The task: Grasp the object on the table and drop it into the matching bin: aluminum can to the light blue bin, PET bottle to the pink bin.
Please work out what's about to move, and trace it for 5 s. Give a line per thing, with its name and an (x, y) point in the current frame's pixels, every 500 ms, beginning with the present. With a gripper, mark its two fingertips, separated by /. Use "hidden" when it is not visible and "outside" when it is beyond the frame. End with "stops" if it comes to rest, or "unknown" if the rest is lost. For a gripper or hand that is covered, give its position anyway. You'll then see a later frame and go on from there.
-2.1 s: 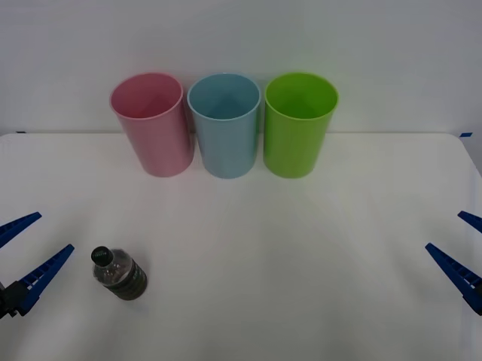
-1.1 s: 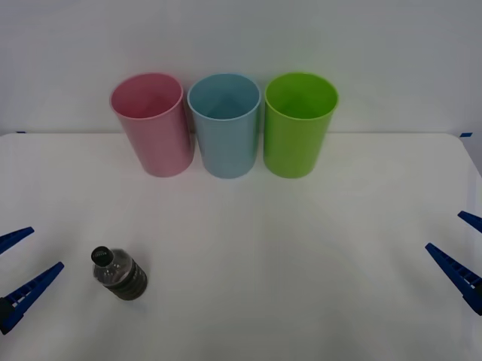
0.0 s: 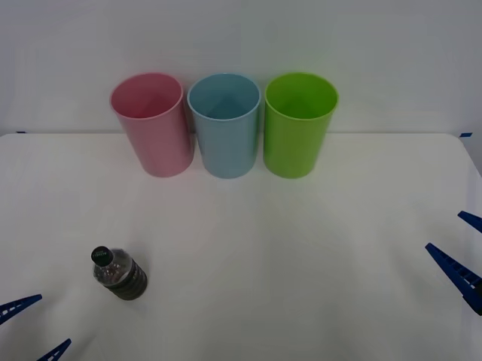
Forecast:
PET bottle with black cap: (120, 274) (120, 274) (120, 274) (120, 274) (120, 274) (120, 274) (119, 274) (116, 275) (94, 275) (38, 256) (3, 224)
robot's left gripper: (65, 337)/(37, 297) (83, 332)/(53, 297) (100, 318)/(69, 285) (121, 303)/(90, 272) (140, 287)/(108, 258) (150, 279)/(118, 250) (152, 278)/(121, 250) (137, 268)/(128, 260) (119, 266)/(110, 259) (61, 247)/(50, 242) (25, 213)/(14, 210)

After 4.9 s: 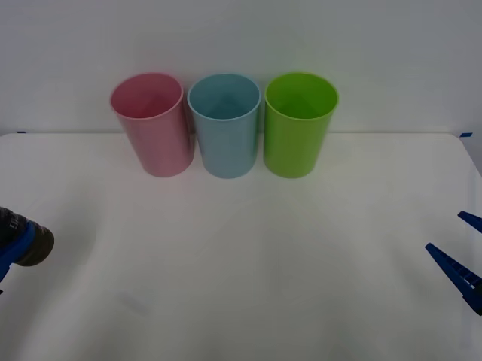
PET bottle with black cap: (2, 232) (6, 174) (27, 119) (53, 75) (88, 51) (119, 48) (135, 78) (151, 107) hidden hidden hidden
robot's left gripper: (26, 220)/(16, 216) (27, 161)/(17, 158) (50, 104)/(40, 102) (76, 69)/(64, 67) (109, 48)/(98, 45) (136, 39)/(125, 37) (145, 39)/(125, 35) (156, 40)/(113, 34) (144, 52)/(103, 47) (118, 71)/(78, 66) (86, 115)/(45, 107)

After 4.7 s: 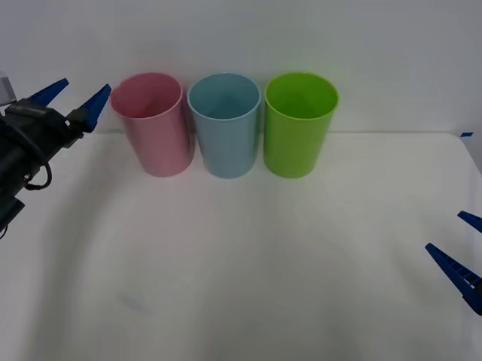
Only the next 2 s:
robot's left gripper: (103, 86)/(63, 81) (75, 144)/(34, 132) (43, 201)/(4, 182) (19, 251)/outside (13, 278)/outside

